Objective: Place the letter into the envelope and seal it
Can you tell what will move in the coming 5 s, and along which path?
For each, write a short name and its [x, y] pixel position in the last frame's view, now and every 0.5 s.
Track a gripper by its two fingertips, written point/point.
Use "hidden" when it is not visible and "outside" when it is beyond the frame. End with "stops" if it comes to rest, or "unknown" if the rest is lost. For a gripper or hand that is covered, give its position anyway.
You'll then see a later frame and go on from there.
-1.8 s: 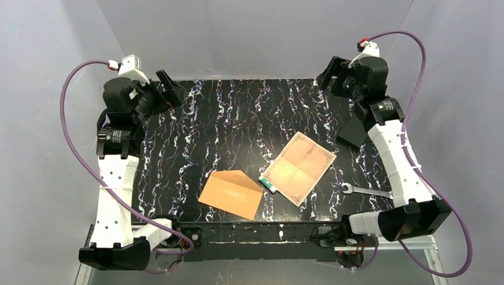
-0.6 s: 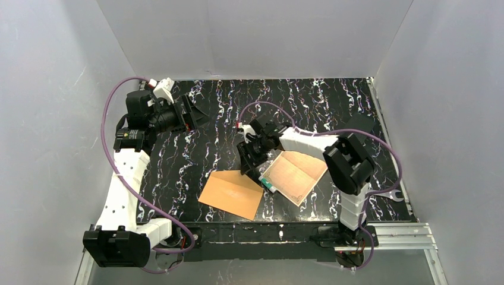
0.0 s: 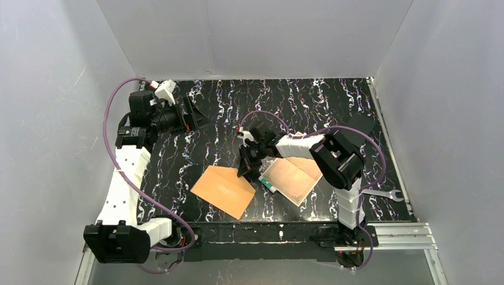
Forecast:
orange envelope: [224, 191] [221, 166] stops
cream paper letter: [298, 168] [298, 168] [298, 168] [298, 168] [297, 168] [300, 162] [309, 132] [310, 82] [295, 64] [284, 49] [280, 51]
robot's left gripper: [193, 125]/[210, 120] [185, 125]/[204, 117] [200, 137]/[216, 127] [212, 136]/[227, 126] [218, 127]/[232, 118] [220, 122]/[233, 113] [226, 110]/[239, 101] [240, 78]/[250, 71] [254, 61]/[260, 60] [256, 48]/[258, 47] [254, 50]/[254, 50]
robot's right gripper: [238, 174]/[238, 174] [237, 154]/[243, 155] [293, 134]/[305, 140] [325, 162]/[337, 171] [322, 158]/[329, 164] [324, 158]/[324, 158] [332, 109]/[332, 109] [316, 64]/[316, 64] [315, 34]/[315, 34] [314, 24]/[314, 24] [313, 23]/[313, 23]

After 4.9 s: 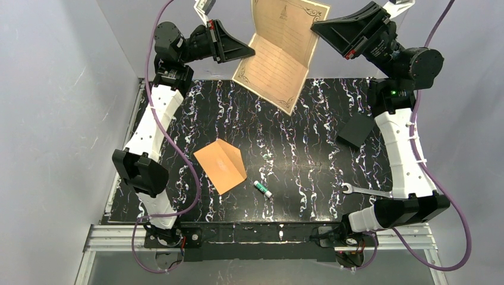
cream paper letter: [283, 50] [265, 57] [252, 72] [249, 99] [248, 105] [255, 86] [256, 57] [252, 46] [251, 53] [249, 67] [247, 74]
robot's left gripper: [255, 50]/[255, 50] [240, 42]/[240, 42] [242, 54]/[242, 53] [243, 83]/[243, 83] [241, 91]/[241, 91] [236, 78]/[233, 83] [224, 59]/[224, 59] [234, 52]/[228, 54] [242, 61]/[242, 61] [244, 67]/[244, 67] [242, 72]/[242, 72]
robot's right gripper: [313, 23]/[313, 23] [299, 54]/[298, 46] [288, 53]/[293, 48] [256, 89]/[263, 80] [250, 98]/[251, 96] [254, 83]/[254, 83] [270, 37]/[270, 37] [269, 29]/[269, 29] [267, 36]/[267, 36] [269, 46]/[280, 51] [255, 70]/[260, 61]

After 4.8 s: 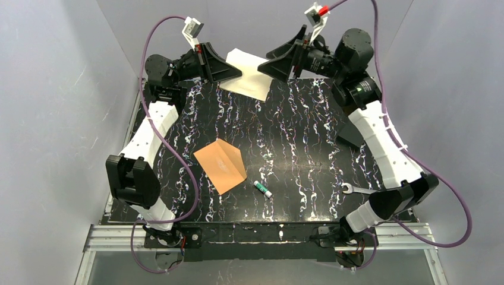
cream paper letter: [247, 75] [247, 74] [248, 73] [247, 100] [245, 135] [245, 120] [245, 103] [246, 87] [242, 68] [241, 74] [243, 82]
robot's left gripper: [243, 71]/[242, 71] [242, 70]/[242, 70] [242, 67]/[242, 67] [220, 64]/[223, 68] [234, 93]/[236, 99] [242, 126]/[239, 127] [240, 123]/[240, 123] [240, 83]/[240, 83] [233, 64]/[233, 64] [233, 70]/[233, 70] [225, 86]/[232, 80]
robot's right gripper: [258, 66]/[266, 55] [255, 75]/[256, 73] [264, 65]/[264, 65] [266, 65]/[266, 65] [250, 121]/[250, 121] [248, 124]/[248, 124] [246, 117]/[250, 110] [252, 83]/[258, 83] [251, 68]/[250, 68] [245, 69]/[246, 70] [248, 78]/[248, 78]

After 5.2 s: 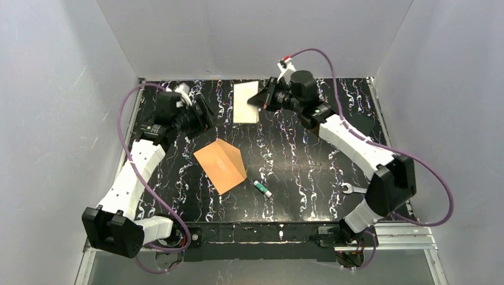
orange envelope: [221, 166] [221, 166] [223, 166] [225, 166] [227, 165] [232, 161] stops
cream paper letter: [246, 102] [234, 143] [238, 150] [237, 155] [237, 160] [239, 158] [240, 157] [240, 155] [240, 157] stops
robot's left gripper: [208, 130]/[222, 122] [203, 179]/[213, 172] [207, 177]/[212, 174] [209, 176]/[213, 174] [213, 173]/[216, 170] [214, 172]/[218, 169] [219, 164]/[221, 162] [230, 155]/[230, 155] [229, 159]/[230, 158] [229, 159]/[229, 159] [212, 159]/[225, 150]
robot's right gripper: [248, 101]/[248, 101] [234, 140]/[234, 140] [240, 147]/[240, 147] [238, 153]/[238, 153] [237, 159]/[237, 159] [234, 158]/[239, 157] [241, 155]/[241, 155] [239, 154]/[240, 154] [242, 153]/[244, 153] stops

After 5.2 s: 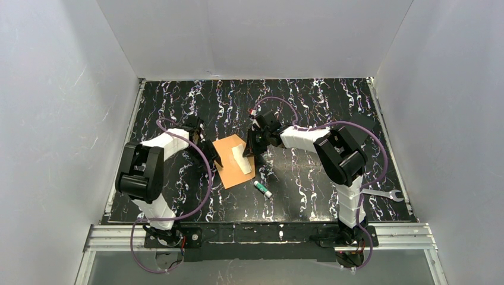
orange envelope: [234, 161] [235, 160] [235, 158] [238, 155] [240, 155] stops
robot's left gripper: [213, 172]/[221, 166] [221, 170]/[224, 168] [221, 170]/[223, 168] [221, 169]/[224, 167] [229, 149]/[230, 149] [222, 152]/[231, 145] [219, 164]/[228, 157] [225, 161]/[228, 158] stops
robot's right gripper: [244, 155]/[244, 155] [239, 156]/[239, 156] [233, 153]/[238, 153] [238, 149]/[244, 148] [241, 150]/[247, 149] [239, 146]/[243, 146] [237, 145]/[242, 145] [237, 147]/[238, 147] [236, 143]/[242, 143] stops

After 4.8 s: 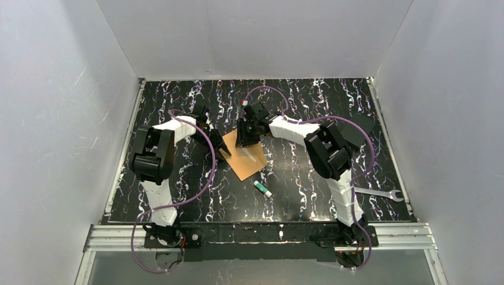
green and white glue stick: [263, 189] [263, 189] [263, 189] [263, 189] [263, 189] [263, 189] hidden hidden [249, 172] [241, 166] [238, 166]
robot's left gripper: [225, 159]/[230, 155] [225, 159]/[229, 156] [226, 158]/[230, 155] [227, 157]/[231, 154] [227, 154]/[233, 149] [202, 148]/[220, 138] [179, 143]/[200, 131] [188, 148]/[208, 137] [216, 157]/[230, 145] [228, 164]/[237, 153] [233, 167]/[237, 162]
robot's right gripper: [237, 145]/[243, 145] [238, 144]/[243, 144] [239, 142]/[246, 141] [239, 144]/[245, 144] [241, 136]/[250, 137] [254, 157]/[266, 153] [264, 193]/[275, 185] [262, 191]/[266, 188] [254, 179]/[256, 176] [244, 171]/[246, 168] [237, 168]/[239, 165]

